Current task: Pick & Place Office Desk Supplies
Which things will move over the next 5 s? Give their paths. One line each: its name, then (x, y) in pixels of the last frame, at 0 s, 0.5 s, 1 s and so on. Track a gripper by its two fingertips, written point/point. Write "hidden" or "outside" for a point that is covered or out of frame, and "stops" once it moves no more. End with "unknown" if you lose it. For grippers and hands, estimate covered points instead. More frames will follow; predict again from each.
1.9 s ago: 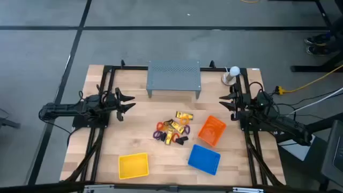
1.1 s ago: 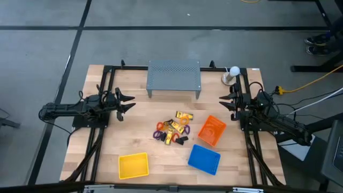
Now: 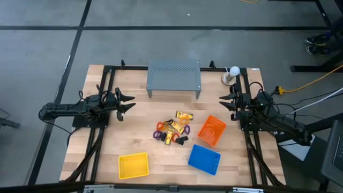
robot's left gripper: (136, 99)/(136, 105) (136, 99)/(136, 105) (136, 99)/(136, 105) (136, 99)/(136, 105) (136, 99)/(136, 105) (136, 99)/(136, 105) (136, 99)/(136, 105) (136, 99)/(136, 105) (136, 99)/(136, 105) (135, 97)/(136, 102) (132, 90)/(133, 95)
robot's right gripper: (219, 102)/(219, 98) (219, 102)/(219, 98) (219, 102)/(219, 98) (219, 102)/(219, 98) (219, 102)/(219, 98) (219, 102)/(219, 98) (219, 101)/(219, 98) (223, 98)/(223, 94) (221, 95)/(221, 91) (211, 94)/(212, 91) (197, 93)/(198, 89)

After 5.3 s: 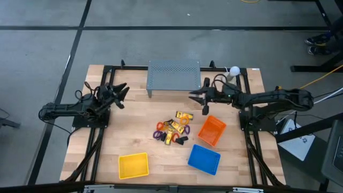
black staple remover: (169, 122) (169, 122) (169, 122) (169, 122) (169, 122) (169, 122) (169, 122) (164, 125) (158, 128) (152, 132) (145, 146)
robot's left gripper: (127, 84)/(130, 88) (132, 91)/(134, 95) (138, 95)/(140, 100) (159, 101)/(160, 106) (169, 111)/(168, 117) (171, 115)/(170, 120) (171, 116)/(170, 121) (171, 116)/(170, 122) (171, 117)/(171, 117) (158, 127)/(158, 127) (143, 154)/(143, 154)
robot's right gripper: (188, 97)/(188, 93) (184, 97)/(185, 93) (183, 95)/(184, 91) (184, 91)/(184, 87) (196, 82)/(199, 76) (195, 86)/(197, 80) (195, 88)/(197, 82) stops

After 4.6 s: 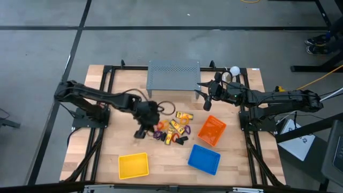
black staple remover: (151, 132) (144, 149) (138, 163) (139, 165) stops
robot's left gripper: (154, 133)/(154, 133) (142, 158)/(142, 158) (139, 160)/(139, 162) (146, 150)/(145, 157) (152, 129)/(153, 135) (158, 126)/(160, 132) (160, 129)/(162, 135) (159, 126)/(161, 132) (159, 125)/(161, 131) (156, 128)/(158, 135) (157, 129)/(159, 135)

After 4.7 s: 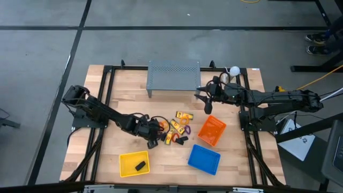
black staple remover: (160, 136) (160, 136) (160, 136) (158, 136) (143, 156) hidden hidden hidden hidden (139, 162) (139, 162)
robot's left gripper: (157, 130)/(159, 137) (157, 129)/(160, 135) (159, 131)/(160, 135) (159, 133)/(159, 133) (146, 155)/(146, 155) (141, 161)/(141, 163) (148, 148)/(149, 156) (163, 131)/(164, 138) (162, 131)/(163, 137) stops

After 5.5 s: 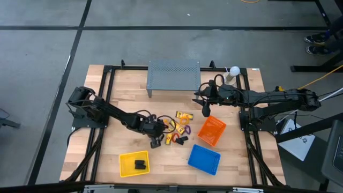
black staple remover: (161, 137) (151, 152) (138, 166) (139, 163) stops
black staple remover: (180, 142) (180, 142) (180, 142) (180, 142) (180, 142) (180, 142) (180, 142) (180, 142) (179, 141) (177, 140) (164, 147)
robot's left gripper: (163, 135)/(163, 135) (154, 153)/(154, 153) (139, 164)/(139, 164) (137, 158)/(138, 162) (147, 146)/(147, 153) (170, 131)/(169, 138) (178, 137)/(176, 143) (180, 137)/(178, 143) (178, 140)/(177, 146) (178, 143)/(178, 143) (161, 149)/(161, 149)

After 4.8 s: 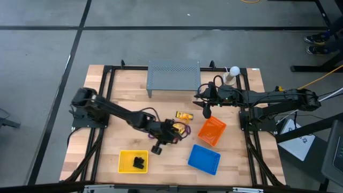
black staple remover: (174, 141) (149, 155) hidden hidden hidden hidden (127, 159) stops
black staple remover: (178, 136) (178, 136) (178, 136) (178, 136) (178, 136) (178, 136) (178, 136) (178, 136) (178, 135) (178, 135) (171, 139)
robot's left gripper: (172, 145)/(172, 145) (148, 157)/(148, 157) (136, 164)/(136, 164) (130, 161)/(130, 161) (130, 160)/(130, 162) (136, 153)/(137, 159) (163, 134)/(162, 139) (175, 130)/(175, 134) (180, 134)/(179, 139) (179, 136)/(179, 137) (173, 144)/(173, 144)

